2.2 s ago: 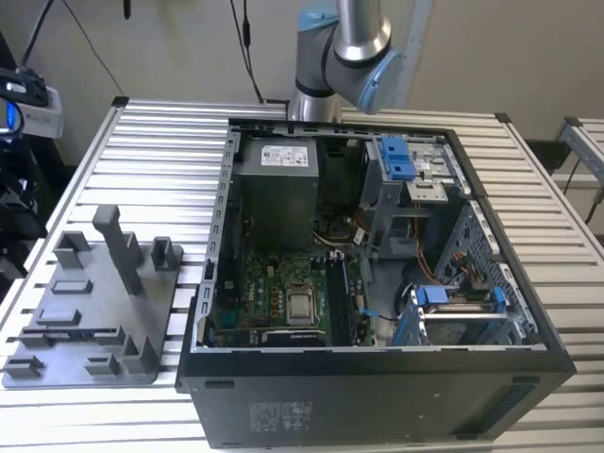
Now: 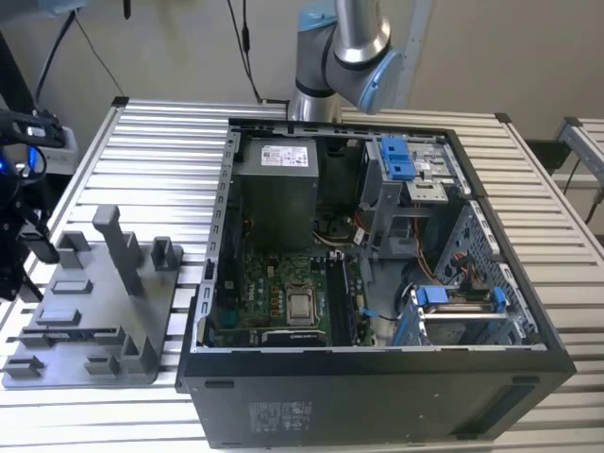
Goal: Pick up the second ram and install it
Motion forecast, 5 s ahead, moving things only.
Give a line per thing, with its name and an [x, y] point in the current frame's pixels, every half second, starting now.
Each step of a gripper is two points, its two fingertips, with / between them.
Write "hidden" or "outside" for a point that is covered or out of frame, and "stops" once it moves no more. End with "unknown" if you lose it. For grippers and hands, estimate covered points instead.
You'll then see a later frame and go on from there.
black two-finger gripper: [40, 300]/[57, 261] [43, 305]/[59, 266] [46, 310]/[62, 271] [49, 316]/[64, 276] [53, 322]/[66, 283] [56, 328]/[68, 289] [59, 334]/[70, 296] [61, 340]/[72, 302] [62, 343]/[74, 306] [64, 347]/[75, 310] [65, 350]/[77, 314]

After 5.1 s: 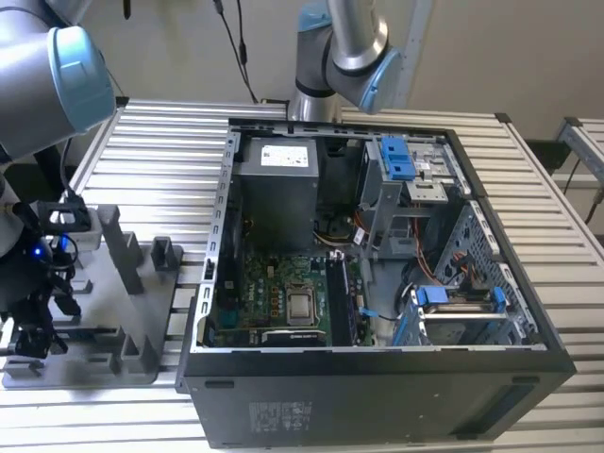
black two-finger gripper: [65, 351]/[77, 315] [66, 347]/[76, 319] [68, 342]/[75, 324] [69, 338]/[73, 328] [70, 336]/[73, 329] [71, 334]/[73, 329] [71, 334]/[73, 329] [71, 334]/[73, 329] [70, 334]/[72, 329] [68, 331]/[70, 327] [65, 327]/[67, 323]

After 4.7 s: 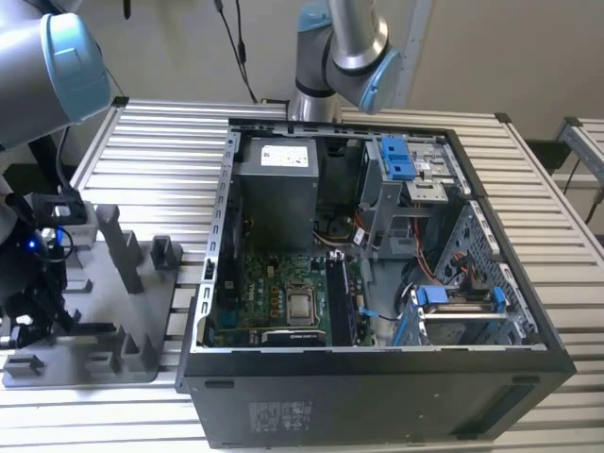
RAM stick: [66, 329] [63, 324] [59, 319] [55, 313] [51, 307] [47, 302] [43, 296] [39, 291] [35, 285] [31, 280] [26, 273]
black two-finger gripper: [67, 330]/[69, 326] [63, 325]/[65, 321] [59, 319]/[61, 315] [55, 314]/[57, 309] [51, 309]/[53, 304] [47, 304]/[49, 299] [43, 298]/[45, 294] [39, 293]/[41, 288] [35, 287]/[36, 282] [30, 282]/[32, 277] [25, 275]/[27, 270]

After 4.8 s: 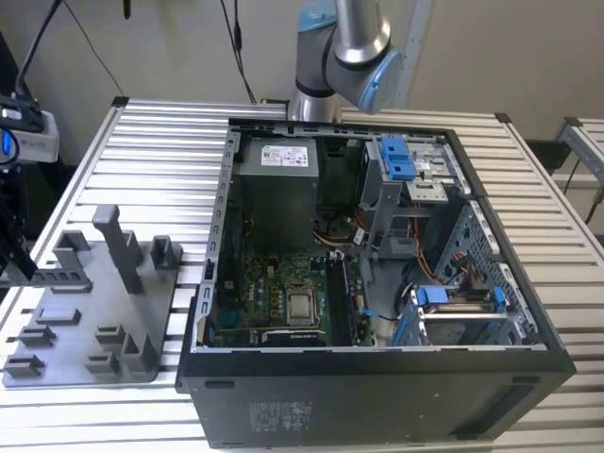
RAM stick: [29, 277] [21, 267] [14, 257] [7, 247] [4, 238] [1, 228] [0, 217] [0, 204] [0, 192] [0, 179] [0, 175]
black two-finger gripper: [28, 279]/[30, 275] [20, 269]/[21, 264] [11, 259]/[13, 254] [4, 249]/[6, 244] outside outside outside outside outside outside outside

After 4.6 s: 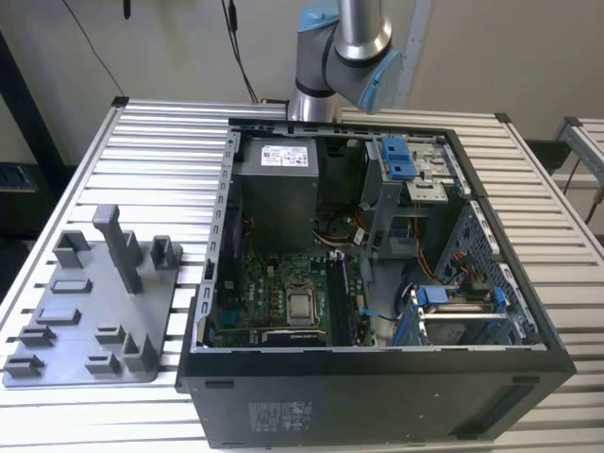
RAM stick: [0, 176] [0, 175] [0, 173] [0, 171] [0, 169] [14, 169] [31, 169] [49, 170] [66, 170] [86, 170] [106, 170]
black two-finger gripper: outside outside outside outside outside outside outside outside [58, 171]/[60, 166] [74, 171]/[77, 167] [95, 172]/[98, 167]

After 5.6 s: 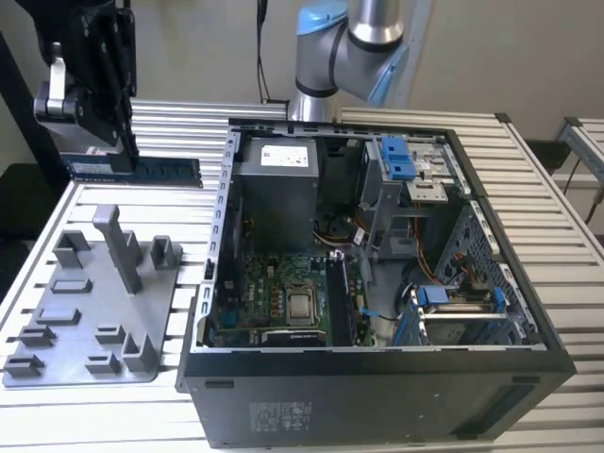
RAM stick: [132, 171] [154, 171] [176, 171] [198, 171] [220, 171] [242, 171] [263, 171] [284, 172] [305, 172] [327, 173] [343, 173]
black two-finger gripper: [123, 172]/[126, 167] [146, 172]/[148, 167] [168, 172]/[170, 167] [191, 173]/[192, 168] [213, 173]/[215, 168] [235, 173]/[236, 168] [257, 173]/[258, 168] [279, 174]/[279, 169] [301, 174]/[301, 169] [322, 174]/[323, 170] [339, 175]/[339, 170]

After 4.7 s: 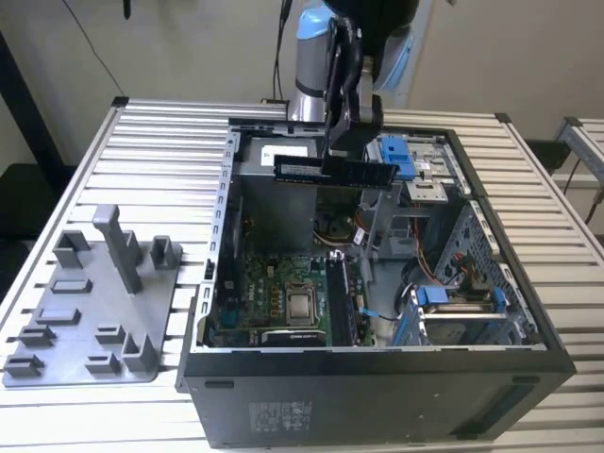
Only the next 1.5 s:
RAM stick: [335, 173] [348, 173] [361, 174] [373, 174]
black two-finger gripper: [331, 175]/[331, 170] [345, 175]/[344, 170] [358, 176]/[357, 171] [371, 176]/[370, 172]

